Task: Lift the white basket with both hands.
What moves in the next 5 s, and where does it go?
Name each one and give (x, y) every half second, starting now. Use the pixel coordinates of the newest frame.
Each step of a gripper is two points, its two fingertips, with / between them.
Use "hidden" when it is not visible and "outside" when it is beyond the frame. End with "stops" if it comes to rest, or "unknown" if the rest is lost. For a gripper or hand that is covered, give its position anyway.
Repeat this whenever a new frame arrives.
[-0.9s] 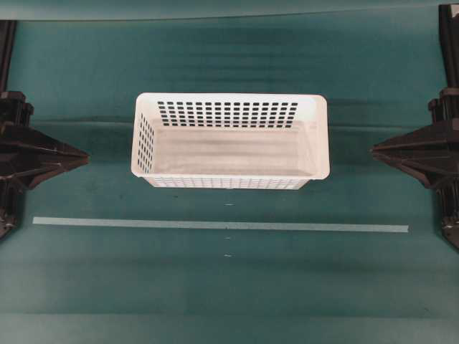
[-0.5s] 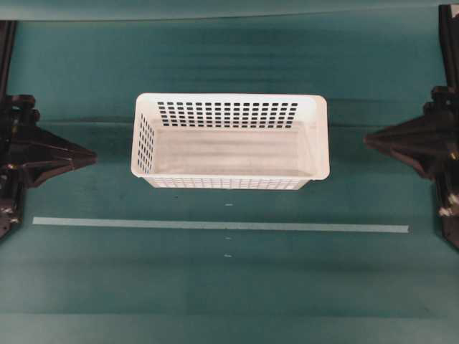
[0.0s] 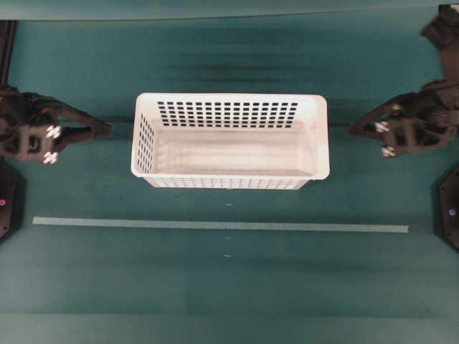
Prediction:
robot's left gripper: (114, 128)/(114, 128) (128, 128)/(128, 128) (137, 130)/(138, 130) (122, 129)/(154, 130) (127, 127)/(168, 125) (138, 139)/(179, 139) (139, 140)/(178, 140) (151, 143)/(158, 143) (152, 142)/(158, 142) (151, 131)/(157, 131) (151, 137)/(157, 137)
robot's right gripper: (348, 130)/(348, 130) (338, 122)/(338, 122) (336, 116)/(342, 115) (309, 116)/(355, 114) (299, 120)/(343, 123) (289, 140)/(332, 141) (287, 140)/(329, 141) (300, 140)/(308, 141) (300, 140)/(308, 140) (305, 133)/(314, 133) (304, 140)/(313, 140)

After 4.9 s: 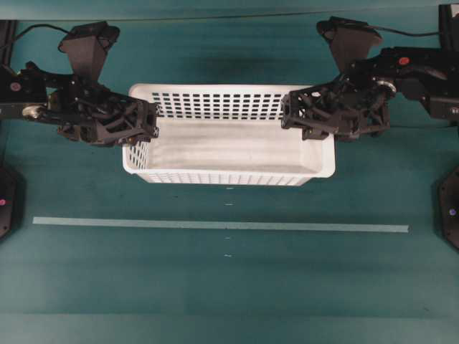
white perforated plastic basket: (229, 135) (228, 156) (227, 187) (229, 204) (230, 207) (229, 211) stops
robot's left gripper: (151, 134)/(157, 134) (147, 158)/(153, 158) (146, 188)/(152, 188) (150, 206)/(156, 206) (150, 209)/(155, 210) (151, 210)/(155, 211) (153, 211)/(157, 212) (152, 211)/(157, 212) (132, 206)/(169, 215) (131, 204)/(166, 213) (118, 198)/(152, 206)
robot's right gripper: (305, 136)/(314, 137) (302, 155)/(311, 155) (303, 188)/(311, 188) (303, 205)/(312, 204) (303, 209)/(312, 209) (302, 215)/(311, 214) (302, 215)/(311, 215) (300, 216)/(309, 215) (282, 220)/(325, 215) (285, 218)/(329, 214) (287, 206)/(332, 204)

